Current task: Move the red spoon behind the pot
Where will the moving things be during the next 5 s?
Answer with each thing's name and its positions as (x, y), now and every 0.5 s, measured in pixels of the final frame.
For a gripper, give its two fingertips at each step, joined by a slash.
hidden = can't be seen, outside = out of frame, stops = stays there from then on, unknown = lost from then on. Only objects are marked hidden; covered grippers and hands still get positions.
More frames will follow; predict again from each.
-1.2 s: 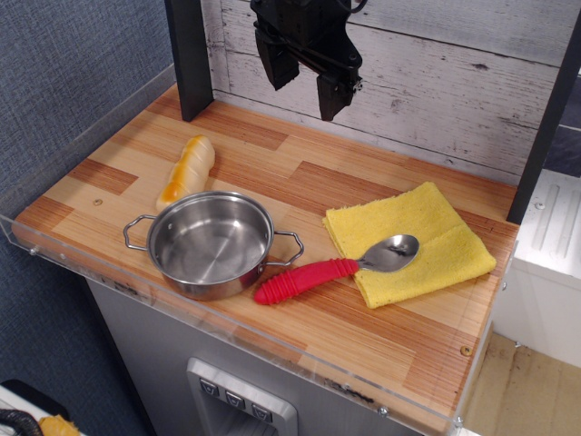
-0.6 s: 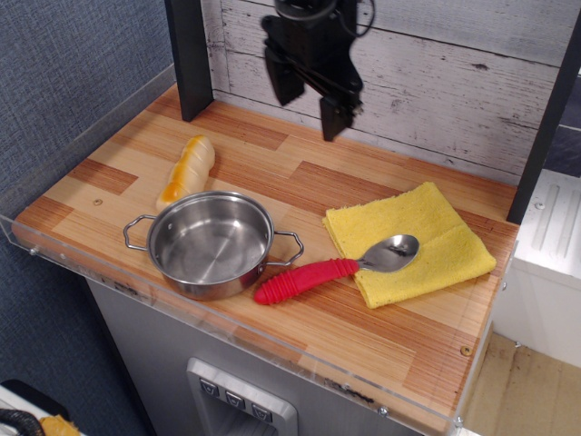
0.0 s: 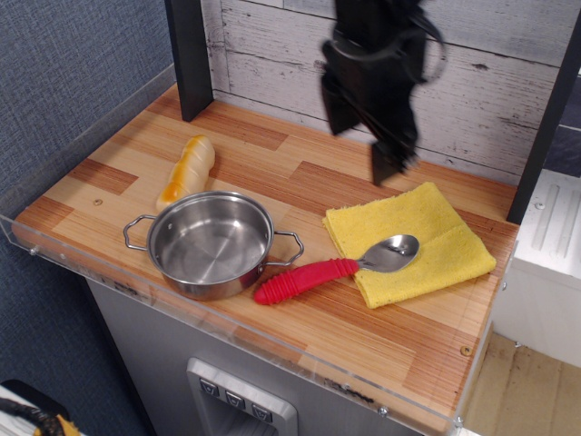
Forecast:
red-handled spoon: (337, 269) (337, 269) (337, 269) (337, 269) (337, 269) (337, 270) (336, 270) (352, 237) (364, 187) (344, 149) (293, 139)
steel pot: (212, 245) (212, 245) (212, 245) (215, 240) (220, 230) (206, 233) (191, 239) (191, 239) (191, 239) (191, 239) (181, 237)
yellow cloth: (407, 243) (407, 243) (407, 243) (407, 243) (407, 243) (407, 243) (404, 243) (398, 245) stops
black robot gripper: (336, 134)/(379, 183) (350, 217)/(391, 278) (316, 249)/(356, 308) (302, 239)/(341, 292) (307, 245)/(342, 298) (310, 256)/(337, 299) (312, 264)/(330, 296) (327, 233)/(346, 264) (339, 187)/(360, 214) (323, 155)/(346, 174) (272, 144)/(296, 162)

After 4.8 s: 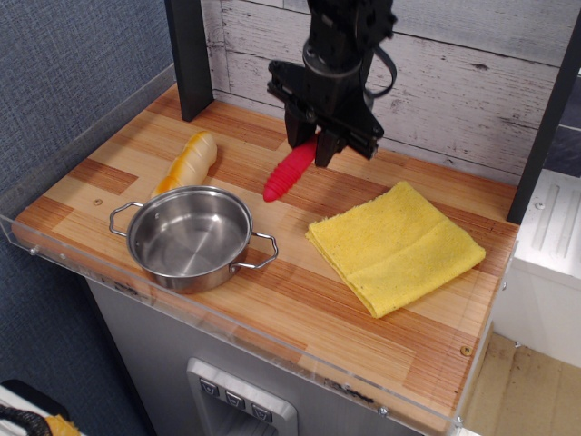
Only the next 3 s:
red-handled spoon: (318, 142) (256, 134) (233, 136) (258, 156) (278, 169) (288, 188) (293, 197)
steel pot: (191, 239) (166, 235) (156, 233) (163, 234) stops
black robot gripper: (296, 147)/(321, 165) (236, 139)/(259, 156) (211, 142)/(233, 159) (240, 159)/(258, 175) (257, 167)/(282, 190) (263, 152)/(306, 189) (274, 89)/(324, 129)

